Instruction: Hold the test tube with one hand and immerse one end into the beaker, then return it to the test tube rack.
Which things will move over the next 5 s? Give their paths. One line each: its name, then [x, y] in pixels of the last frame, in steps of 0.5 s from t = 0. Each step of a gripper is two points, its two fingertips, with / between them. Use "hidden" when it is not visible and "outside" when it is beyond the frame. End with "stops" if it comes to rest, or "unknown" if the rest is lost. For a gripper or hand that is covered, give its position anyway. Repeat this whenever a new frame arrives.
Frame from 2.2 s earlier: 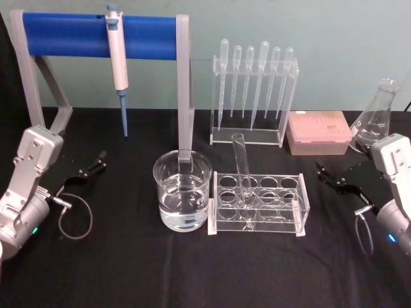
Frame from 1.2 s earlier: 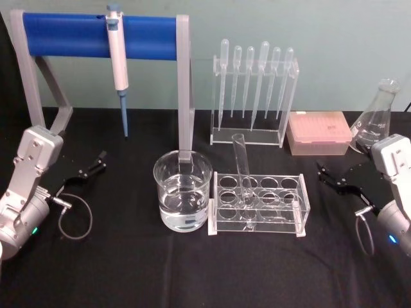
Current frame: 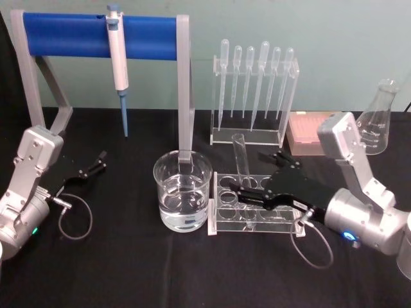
glass test tube: [244, 181] [244, 181] [246, 179] [254, 164] [263, 144] stops
robot's right gripper: [232, 186]/[260, 158] [224, 175]/[249, 150] [231, 166]/[244, 154] [244, 149]/[252, 142] [253, 126]/[262, 119] stops

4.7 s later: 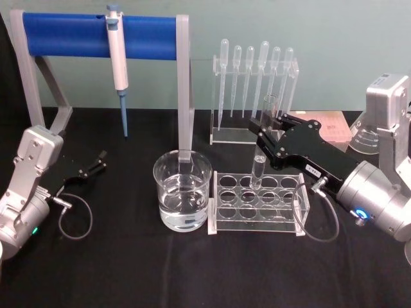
glass test tube: [263, 142] [263, 142] [263, 142] [263, 142] [263, 142] [248, 127] [218, 137] [186, 153] [185, 162] stops
robot's right gripper: [253, 126]/[262, 120] [253, 126]/[262, 120] [253, 126]/[262, 120] [253, 126]/[262, 120] [253, 126]/[262, 120] [243, 111]/[252, 104] [187, 97]/[195, 89] [174, 137]/[181, 130] [173, 150]/[181, 143] stops

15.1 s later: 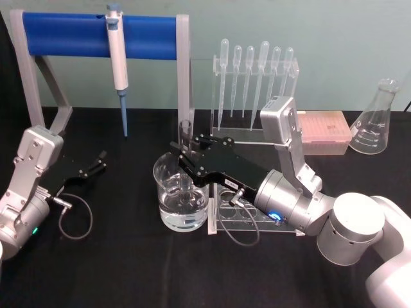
glass test tube: [185, 164] [185, 164] [184, 158] [207, 117] [262, 128] [263, 154] [256, 160] [251, 169] [247, 178] [245, 181] [243, 183]
robot's right gripper: [174, 149]/[181, 142] [174, 149]/[181, 142] [172, 143]/[180, 136] [192, 91]/[200, 82] [257, 115]/[266, 108] [253, 141]/[262, 134] [246, 146]/[255, 139] [238, 155]/[246, 148] [235, 162]/[242, 155] [231, 172]/[243, 160] [279, 188]/[312, 168]

